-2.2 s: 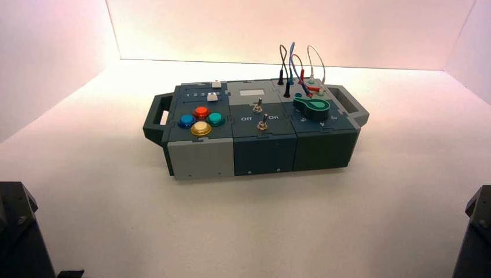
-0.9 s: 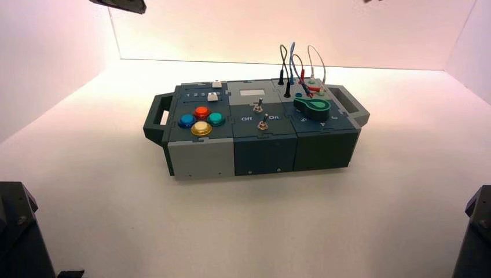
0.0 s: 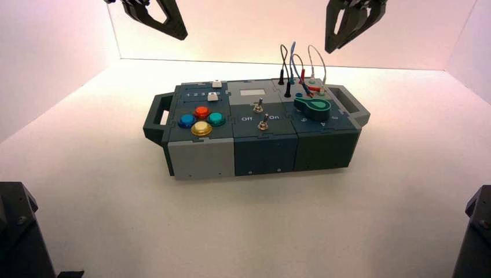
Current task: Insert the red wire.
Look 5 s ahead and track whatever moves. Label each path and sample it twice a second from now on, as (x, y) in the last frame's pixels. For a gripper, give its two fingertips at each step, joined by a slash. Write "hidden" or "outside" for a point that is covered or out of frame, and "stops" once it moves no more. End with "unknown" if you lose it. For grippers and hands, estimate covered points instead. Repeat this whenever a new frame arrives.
robot's left gripper: (180, 33)/(180, 33) (184, 29)/(184, 29) (184, 27)/(184, 27) (183, 23)/(183, 23) stops
robot's right gripper: (321, 48)/(346, 39) (313, 68)/(335, 56) (306, 77)/(325, 62) (305, 87)/(321, 71) (305, 95)/(313, 86) (302, 89)/(303, 89) (283, 97)/(301, 82) (291, 78)/(310, 64) (299, 78)/(316, 62) (303, 86)/(316, 71) (302, 95)/(314, 80)

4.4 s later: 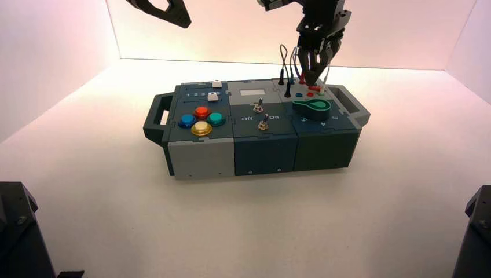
red wire: (303, 77) (304, 77) (304, 77) (304, 76) (302, 71) (301, 66) (305, 62) (309, 59) stops
robot's right gripper: (303, 85)/(316, 70) (302, 96)/(315, 81) (302, 89)/(314, 73) (304, 88)/(310, 79) (293, 79)/(293, 78) (299, 60)/(300, 59) (314, 58)/(315, 57) (321, 53)/(322, 52) (319, 44)/(321, 44) (320, 54)/(321, 54) (318, 48)/(320, 48)

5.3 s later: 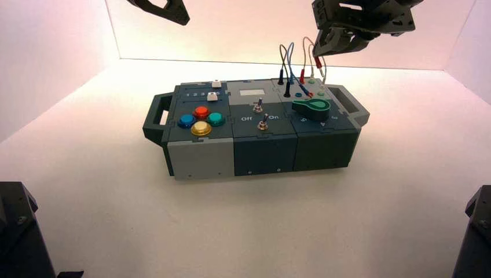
red wire: (310, 60) (303, 71) (300, 75) (300, 75) (300, 75) (300, 75) (300, 75) (300, 75) (301, 74) (302, 70) (304, 67)
robot's right gripper: (319, 49)/(325, 49) (308, 48)/(342, 52) (311, 28)/(345, 26) (318, 38)/(350, 32) (312, 54)/(341, 46) (302, 72)/(329, 63) (292, 80)/(318, 70) (288, 85)/(314, 75) (299, 84)/(302, 83) (300, 76)/(302, 75) (302, 69)/(305, 68)

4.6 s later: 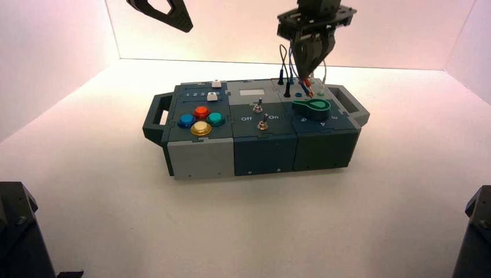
robot's right gripper: (300, 71)/(302, 70) (303, 69)/(306, 68) (308, 60)/(311, 59) (307, 61)/(310, 60) (307, 70)/(310, 69) (306, 73)/(309, 72) (307, 73)/(309, 72) (306, 72)/(309, 71) (307, 74)/(309, 73) (312, 79)/(315, 79) (312, 85)/(314, 84)

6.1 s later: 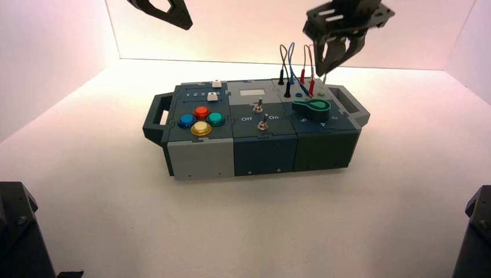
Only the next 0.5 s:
robot's right gripper: (314, 68)/(331, 63) (319, 53)/(337, 49)

